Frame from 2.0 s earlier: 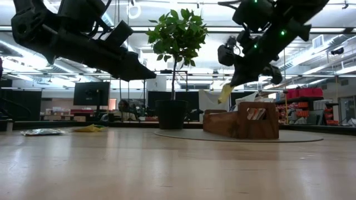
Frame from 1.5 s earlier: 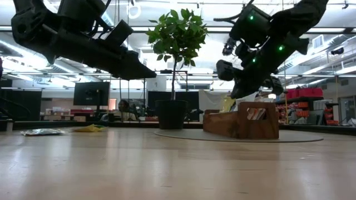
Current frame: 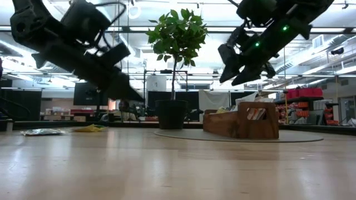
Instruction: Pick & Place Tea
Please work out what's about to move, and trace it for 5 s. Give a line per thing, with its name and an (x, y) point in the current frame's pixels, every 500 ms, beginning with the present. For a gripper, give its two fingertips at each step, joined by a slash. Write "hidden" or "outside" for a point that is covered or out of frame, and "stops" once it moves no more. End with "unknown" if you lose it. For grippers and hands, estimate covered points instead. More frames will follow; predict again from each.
yellow tea packet: (90, 128) (90, 128) (90, 129) (98, 124) (123, 103) (149, 81) (176, 66) (204, 71) (205, 70) (206, 69) (211, 78)
robot's left gripper: (143, 96)/(145, 99) (95, 117)/(97, 120) (91, 126)/(92, 129) (95, 130)/(95, 131) (124, 113)/(124, 113) (148, 83)/(148, 83) (171, 68)/(171, 68) (195, 75)/(195, 75) (197, 73)/(197, 73) (198, 71)/(198, 71) (194, 77)/(194, 80)
robot's right gripper: (220, 81)/(231, 84) (227, 83)/(238, 84) (227, 83)/(238, 84) (228, 84)/(238, 85) (219, 82)/(228, 86) (197, 34)/(200, 50) (195, 32)/(197, 51) (204, 52)/(209, 68) (209, 56)/(212, 71) (209, 63)/(210, 66) (212, 71)/(212, 71)

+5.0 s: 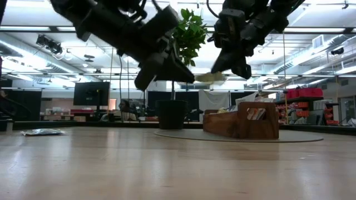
yellow tea packet: (211, 78) (213, 87) (223, 88) (227, 96) (223, 105) (221, 108) (222, 111) stops
robot's left gripper: (194, 77)/(194, 80) (177, 87)/(178, 90) (161, 79)/(162, 79) (147, 67)/(148, 67) stops
robot's right gripper: (212, 71)/(212, 71) (217, 75)/(217, 75) (226, 73)/(226, 73) (234, 82)/(234, 82) (230, 94)/(230, 94) (228, 96)/(228, 96) (225, 97)/(228, 98) (217, 86)/(229, 90) (224, 95)/(234, 101) (224, 102)/(229, 105) (228, 101)/(228, 101)

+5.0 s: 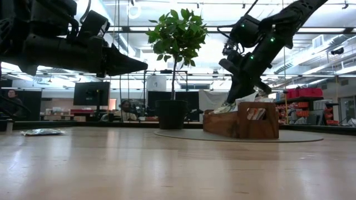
yellow tea packet: (43, 132) (43, 132) (43, 132) (43, 132) (43, 132) (43, 132) (43, 132) (43, 132) (43, 132) (45, 131) (59, 132)
robot's left gripper: (147, 68)/(148, 67) (147, 68)/(148, 67) (146, 69)/(147, 69) (146, 70)/(147, 69) (146, 71)/(147, 71) (127, 84)/(128, 83) (82, 112)/(83, 114) (60, 117)/(60, 122) (56, 130)/(54, 139) (58, 138)/(58, 138) (79, 122)/(79, 122)
robot's right gripper: (228, 101)/(228, 101) (230, 100)/(230, 100) (227, 108)/(227, 108) (228, 106)/(228, 106) (221, 95)/(227, 97) (218, 85)/(226, 88) (218, 84)/(226, 88) (218, 85)/(226, 88) (217, 83)/(225, 87) (218, 84)/(226, 88) (209, 72)/(214, 77)

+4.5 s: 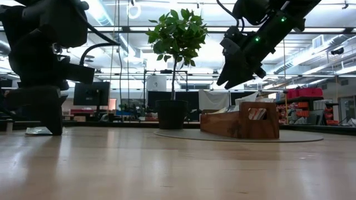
yellow tea packet: (45, 131) (59, 132) (73, 134) (82, 134) (80, 133) (86, 129) (104, 117) (118, 100) (128, 86) (138, 72) (150, 68)
robot's left gripper: (58, 138)/(58, 138) (79, 122)/(79, 122) (90, 106)/(90, 106) (68, 123)/(53, 131) (67, 140)/(53, 147) (75, 142)/(75, 142) (93, 119)/(93, 119) (116, 82)/(116, 82) (131, 63)/(131, 63) (140, 50)/(140, 50) (142, 46)/(142, 46)
robot's right gripper: (218, 84)/(226, 88) (209, 72)/(214, 77) (205, 53)/(201, 60) (203, 50)/(200, 56) (203, 50)/(200, 57) (203, 50)/(200, 57) (201, 56)/(194, 55) (188, 62)/(176, 48) (173, 58)/(160, 42) (171, 55)/(159, 40) (167, 52)/(166, 51)

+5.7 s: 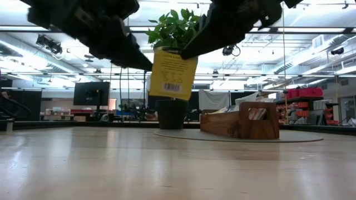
yellow tea packet: (173, 74) (194, 79) (215, 85) (220, 96) (215, 111) (214, 113) (212, 112) stops
robot's left gripper: (153, 68)/(151, 66) (147, 69)/(147, 69) (144, 82)/(144, 83) (144, 83)/(144, 84) (144, 84)/(143, 85) (144, 83)/(144, 84) (144, 83)/(144, 84) (152, 65)/(151, 64) (150, 63)/(148, 62) (118, 73)/(116, 71) (116, 74)/(114, 72)
robot's right gripper: (184, 56)/(184, 56) (200, 67)/(200, 67) (223, 64)/(223, 64) (223, 85)/(223, 85) (217, 101)/(217, 101) (217, 103)/(220, 104) (219, 87)/(232, 95) (211, 56)/(218, 66) (228, 44)/(223, 56) (256, 34)/(238, 45) (266, 54)/(253, 63)

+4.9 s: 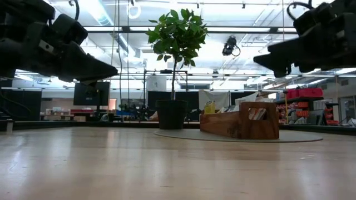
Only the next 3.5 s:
robot's left gripper: (117, 73)/(115, 72) (109, 67)/(107, 65) (101, 57)/(99, 56) (92, 57)/(90, 55) (89, 47)/(87, 45) (90, 53)/(89, 51) stops
robot's right gripper: (267, 52)/(254, 61) (273, 56)/(259, 64) (287, 49)/(272, 57) (290, 54)/(276, 60) (290, 54)/(276, 60) (285, 58)/(274, 65) stops

